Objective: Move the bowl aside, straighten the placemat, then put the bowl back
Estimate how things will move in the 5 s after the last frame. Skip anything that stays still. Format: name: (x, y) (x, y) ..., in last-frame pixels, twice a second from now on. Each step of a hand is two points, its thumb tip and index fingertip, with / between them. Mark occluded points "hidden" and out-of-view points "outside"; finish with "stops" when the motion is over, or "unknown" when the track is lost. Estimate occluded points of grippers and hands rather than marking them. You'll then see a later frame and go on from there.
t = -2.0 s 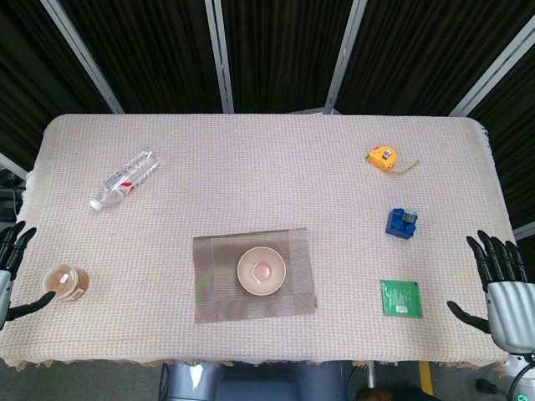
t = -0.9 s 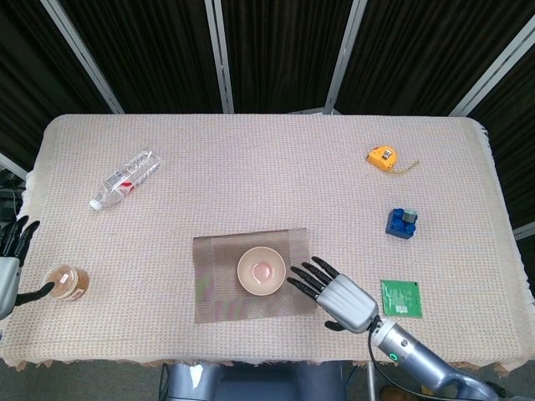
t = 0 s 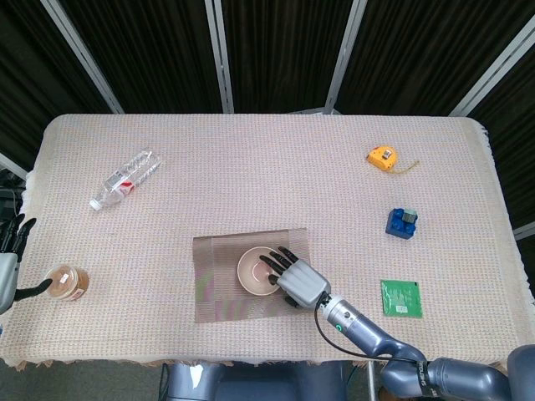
beige bowl: (262, 271) (263, 265) (294, 218) (342, 186) (353, 193) stops
left robot hand: (51, 281)/(35, 219) (50, 281)/(33, 219) (50, 281)/(34, 219) (52, 280)/(36, 218) (57, 281)/(43, 221) (86, 287)/(86, 233) (150, 322)/(158, 299) (183, 327)/(191, 313) (195, 323)/(203, 310) stops
right robot hand: (284, 298)/(271, 282) (277, 285)/(274, 279) (303, 241)/(302, 232) (346, 207)/(346, 196) (357, 218)/(359, 189) (384, 236)/(393, 177) (426, 288)/(450, 225) stops

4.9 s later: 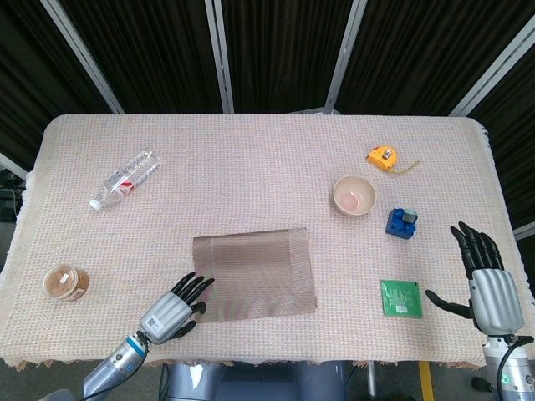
brown woven placemat: (253, 275) (253, 275) (253, 274) (253, 274) (253, 273) (250, 264) (244, 246) (240, 234) stops
left robot hand: (196, 322)/(202, 312) (201, 322)/(207, 314) (201, 319)/(206, 313) (201, 315)/(203, 312) (207, 287)/(211, 284) (206, 204)/(209, 200) (174, 198)/(168, 163) (137, 201)/(124, 145) (73, 236)/(51, 175) (59, 258)/(35, 197) (60, 258)/(37, 197)
right robot hand: (425, 291)/(451, 227) (428, 291)/(454, 226) (430, 290)/(456, 226) (431, 289)/(460, 225) (431, 287)/(461, 223) (434, 284)/(461, 221) (425, 287)/(447, 225) (405, 296)/(415, 233) (358, 305)/(341, 251) (325, 300)/(305, 267) (318, 295)/(299, 267)

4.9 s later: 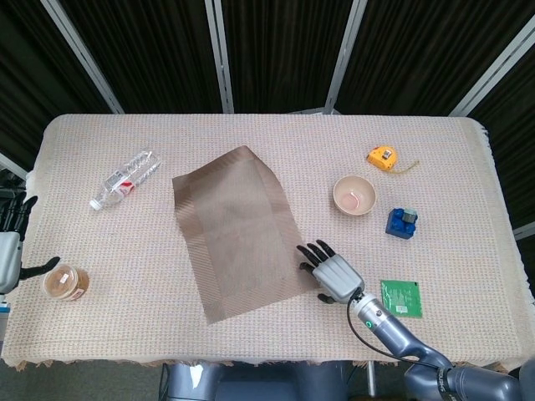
brown woven placemat: (241, 233) (241, 233) (241, 233) (241, 233) (239, 238) (270, 272) (305, 274) (316, 264) stops
left robot hand: (59, 258)/(37, 197) (62, 259)/(40, 198) (63, 260)/(41, 198) (63, 260)/(42, 199) (64, 261)/(42, 199) (66, 266)/(44, 203) (66, 267)/(46, 205) (69, 268)/(53, 207) (102, 267)/(100, 207) (175, 262)/(192, 223) (205, 264)/(226, 235)
right robot hand: (318, 296)/(300, 267) (314, 293)/(297, 267) (313, 288)/(298, 265) (311, 285)/(304, 274) (307, 289)/(305, 282) (350, 311)/(343, 303) (385, 286)/(378, 278) (395, 261)/(369, 237) (403, 270)/(389, 217) (411, 279)/(422, 219) (415, 278)/(432, 217)

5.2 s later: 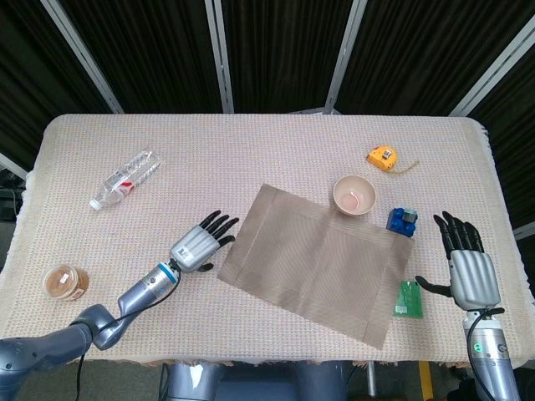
brown woven placemat: (317, 262) (319, 263) (322, 263) (322, 263) (322, 263) (322, 263) (318, 264) (298, 268) (278, 277) (266, 284) (260, 286)
left robot hand: (212, 266)/(234, 240) (224, 268)/(245, 246) (231, 265)/(247, 250) (227, 274)/(246, 256) (227, 277)/(246, 259) (228, 275)/(243, 259) (228, 271)/(233, 265) (207, 283)/(213, 275) (189, 314)/(195, 306) (179, 331)/(187, 320) (170, 335)/(187, 314)

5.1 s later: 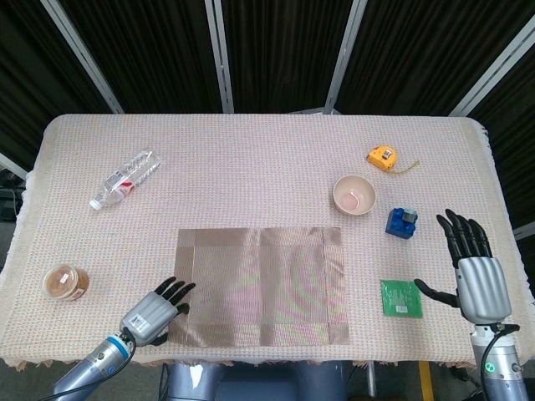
beige bowl: (354, 195) (354, 195) (354, 195) (354, 195) (354, 195) (354, 193) (344, 199) (306, 244) (265, 287) (259, 282) (262, 280)
left robot hand: (168, 336)/(186, 312) (141, 315)/(166, 257) (87, 262)/(74, 199) (61, 251)/(42, 190) (59, 251)/(38, 190) (62, 252)/(42, 191) (67, 256)/(48, 194) (68, 260)/(49, 197) (62, 262)/(42, 198) stops
right robot hand: (415, 280)/(437, 216) (419, 278)/(439, 214) (410, 267)/(420, 206) (375, 236)/(370, 197) (357, 223)/(355, 200) (351, 215)/(353, 208) (343, 223)/(346, 218) (315, 268)/(311, 258) (281, 304)/(268, 291) (271, 298)/(253, 283) (298, 294)/(265, 261)

